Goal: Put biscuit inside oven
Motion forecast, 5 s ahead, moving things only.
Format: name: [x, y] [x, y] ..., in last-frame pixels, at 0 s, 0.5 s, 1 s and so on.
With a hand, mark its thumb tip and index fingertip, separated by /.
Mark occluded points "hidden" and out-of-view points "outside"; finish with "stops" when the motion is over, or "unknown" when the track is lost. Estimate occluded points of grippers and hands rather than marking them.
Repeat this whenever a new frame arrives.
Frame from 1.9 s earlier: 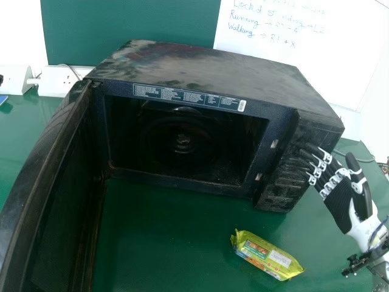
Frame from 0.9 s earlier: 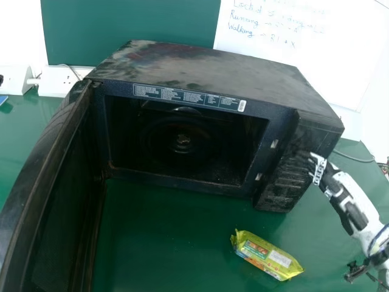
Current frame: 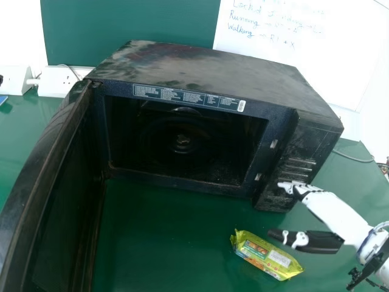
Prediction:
yellow-green biscuit packet: [266, 255] [266, 255] [266, 255] [266, 255] [266, 255] [266, 255] [266, 255] [264, 254] [263, 253] [262, 250] [263, 243]
right robot hand: [269, 232]/[267, 185] [260, 249]/[261, 200] [250, 260]/[257, 213] [250, 265]/[260, 224] [255, 269]/[266, 230] [255, 269]/[268, 234] [250, 269]/[264, 234] [245, 266]/[260, 231] [242, 263]/[257, 229] [244, 259]/[258, 229] [250, 250]/[260, 228]

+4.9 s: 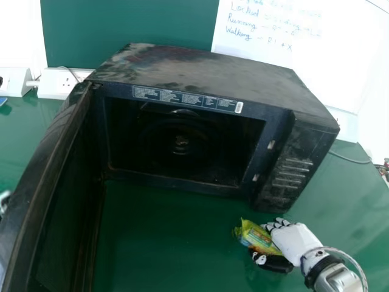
yellow-green biscuit packet: [263, 243] [264, 242] [256, 239] [248, 235] [235, 226] [218, 213] [201, 200] [197, 181] [192, 163] [192, 149] [194, 141]
left robot hand: [1, 196]/[17, 190] [11, 179]/[21, 179] [12, 180]/[21, 181] [13, 180]/[22, 183] [13, 182]/[22, 185] [13, 183]/[22, 187] [13, 185]/[21, 189] [12, 187]/[21, 189] [11, 189]/[21, 190] [9, 193]/[21, 192] [6, 200]/[21, 192]
right robot hand: [250, 250]/[260, 228] [250, 249]/[260, 228] [242, 246]/[252, 222] [234, 243]/[243, 217] [221, 235]/[229, 206] [204, 224]/[211, 192] [188, 212]/[193, 178] [183, 191]/[191, 162] [178, 170]/[189, 146] [178, 155]/[192, 134] [176, 145]/[194, 126]

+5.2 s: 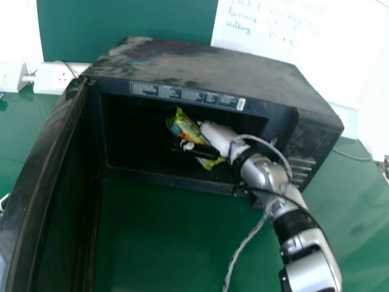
yellow-green biscuit packet: [195, 137] [198, 137] [196, 135] [193, 136] [195, 138] [193, 145] [182, 153] [182, 153] [190, 155] [195, 157] [193, 156]
black microwave oven door: [53, 200] [53, 200] [53, 200] [53, 200] [53, 200] [53, 200] [53, 200] [53, 200] [60, 199] [64, 199] [64, 200]
left robot hand: [5, 203]/[21, 192] [4, 206]/[21, 194] [2, 212]/[20, 199] outside outside outside outside outside [2, 247]/[23, 220] [5, 243]/[29, 216] [4, 244]/[28, 216]
right robot hand: [175, 142]/[195, 123] [178, 140]/[198, 123] [177, 137]/[197, 121] [174, 138]/[194, 122] [176, 140]/[195, 124] [176, 139]/[193, 124] [175, 136]/[192, 117] [181, 123]/[198, 105] [189, 124]/[206, 105] [199, 136]/[213, 112] [213, 151]/[221, 121]

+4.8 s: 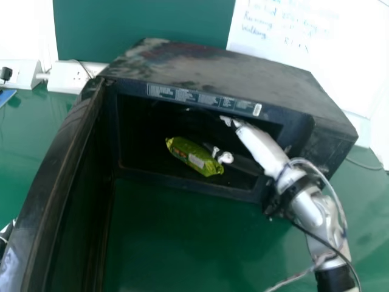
yellow-green biscuit packet: [194, 156] [191, 156] [188, 156] [186, 156] [186, 156] [186, 156] [186, 156] [186, 156] [186, 156] hidden hidden
black microwave oven door: [64, 200] [62, 200] [60, 200] [58, 201] [59, 201] [63, 203] [88, 207] [128, 204] [157, 194] [172, 183] [183, 173]
left robot hand: [5, 243]/[29, 215] [3, 246]/[26, 217] [1, 250]/[23, 220] [0, 254]/[21, 222] [0, 250]/[24, 215] [3, 248]/[36, 205] [21, 254]/[68, 209] [48, 258]/[106, 211] [77, 250]/[136, 198] [107, 232]/[159, 187] [135, 212]/[179, 184]
right robot hand: [204, 145]/[213, 116] [226, 159]/[233, 128] [260, 165]/[259, 136] [315, 158]/[292, 134] [367, 150]/[324, 127] [388, 146]/[347, 128] [388, 147]/[348, 130] [388, 145]/[347, 129] [386, 143]/[346, 129] [384, 143]/[344, 130] [385, 146]/[342, 131]

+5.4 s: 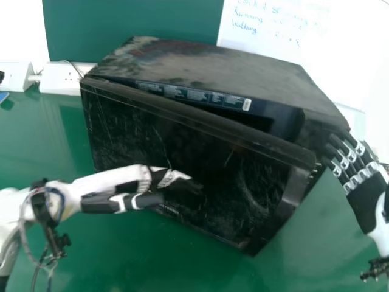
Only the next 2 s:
black microwave oven door: [190, 160] [189, 153] [188, 146] [186, 142] [187, 143]
left robot hand: [164, 198]/[202, 187] [185, 198]/[209, 183] [206, 197]/[216, 180] [213, 199]/[215, 178] [189, 199]/[205, 182]

